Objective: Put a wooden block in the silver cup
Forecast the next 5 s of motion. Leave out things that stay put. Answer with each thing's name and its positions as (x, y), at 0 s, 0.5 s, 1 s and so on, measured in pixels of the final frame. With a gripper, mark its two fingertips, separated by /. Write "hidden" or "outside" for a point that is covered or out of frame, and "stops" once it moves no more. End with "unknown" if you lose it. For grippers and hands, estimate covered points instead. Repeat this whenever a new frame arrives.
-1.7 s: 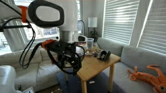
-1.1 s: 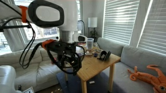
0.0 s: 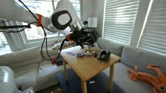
gripper: (93, 47)/(84, 48) (96, 45)/(87, 47) (103, 49)/(94, 50) (110, 50)/(101, 52) (112, 47)/(103, 48) (114, 45)/(104, 47) (112, 47)/(104, 50) (108, 49)/(102, 53) (107, 53)/(101, 57) (105, 55)/(100, 59) (105, 56)/(99, 59)

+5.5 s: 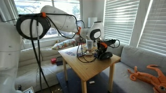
black zippered case: (105, 56) (105, 56) (105, 56) (105, 56) (105, 56) (104, 55) (101, 54) stops
gripper: (104, 55)/(102, 56) (101, 47)/(101, 47) (106, 49)/(102, 51) (107, 54)/(100, 57) (107, 56)/(100, 59) (107, 58)/(102, 59) (101, 54)/(100, 54) (92, 50)/(92, 50) (92, 50)/(90, 51) (93, 51)/(90, 53) (90, 52)/(88, 55)

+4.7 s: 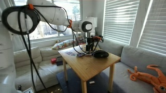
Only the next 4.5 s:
wooden block: (89, 55) (89, 55) (89, 55) (89, 55) (89, 54) (87, 48) (87, 46) (88, 38) (89, 33) (90, 35)
gripper: (92, 51)/(89, 54) (90, 53)/(89, 56) (91, 54)/(90, 58) (90, 53)/(90, 57) (90, 55)/(90, 57) (89, 51)/(89, 52) (88, 46)/(88, 47) (89, 38)/(89, 39) (91, 31)/(91, 32) (91, 32)/(91, 35)

